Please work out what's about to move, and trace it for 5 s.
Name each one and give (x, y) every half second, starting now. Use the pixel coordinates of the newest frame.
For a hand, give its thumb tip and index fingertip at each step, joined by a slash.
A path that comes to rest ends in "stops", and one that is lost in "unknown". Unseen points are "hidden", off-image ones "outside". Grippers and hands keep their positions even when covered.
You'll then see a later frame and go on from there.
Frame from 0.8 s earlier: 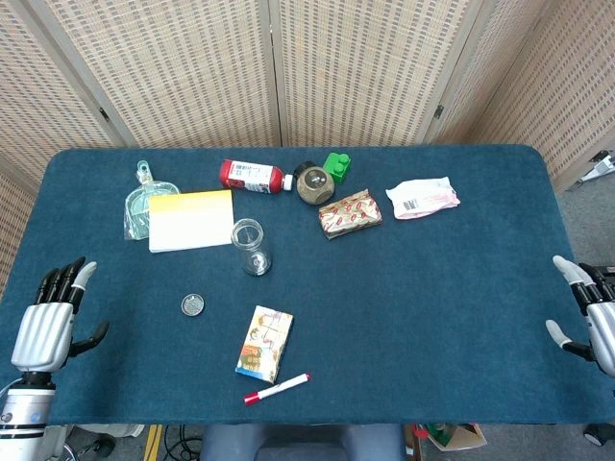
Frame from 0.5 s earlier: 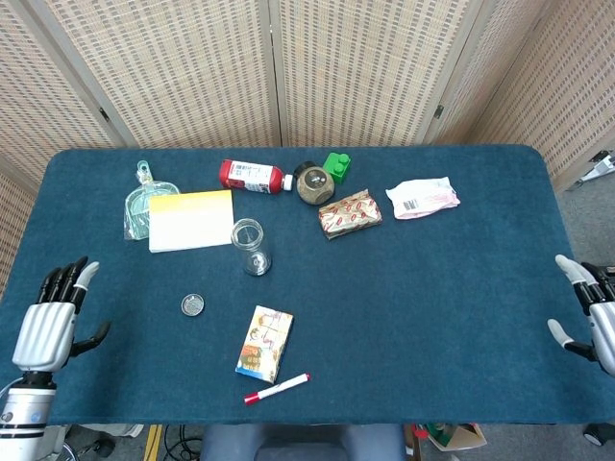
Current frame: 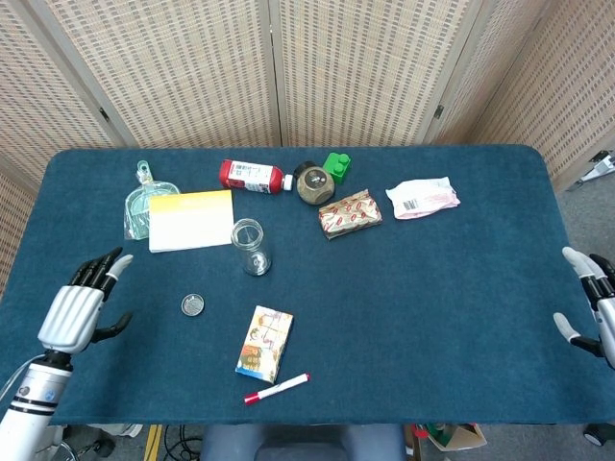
round metal tea strainer: (192, 304) (192, 304) (192, 304) (192, 304) (192, 304) (194, 304) (195, 302) (194, 295) (184, 266) (211, 242) (231, 231)
left robot hand: (131, 313)/(131, 256) (160, 307)/(174, 273) (178, 311)/(189, 285) (194, 313)/(202, 294) (195, 311)/(202, 294) (196, 309)/(201, 293) (195, 305)/(199, 292) (191, 297)/(195, 286) (182, 268)/(184, 257) (208, 242)/(210, 232) (229, 230)/(232, 220)

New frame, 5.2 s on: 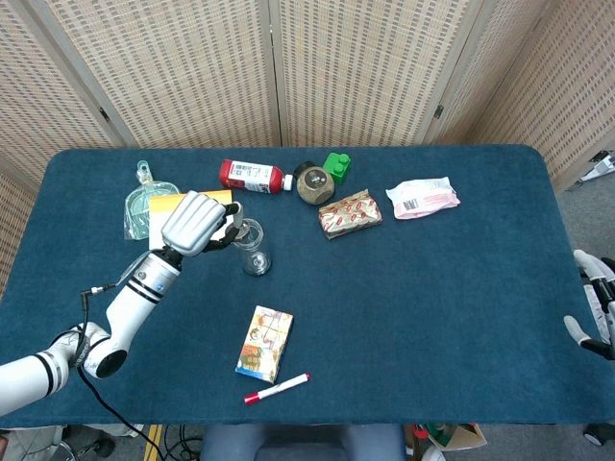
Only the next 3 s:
left robot hand: (235, 230)/(239, 219) (238, 230)/(242, 220) (242, 234)/(246, 223) (243, 234)/(248, 222) (242, 233)/(251, 216) (216, 243)/(226, 221) (166, 271)/(170, 240)

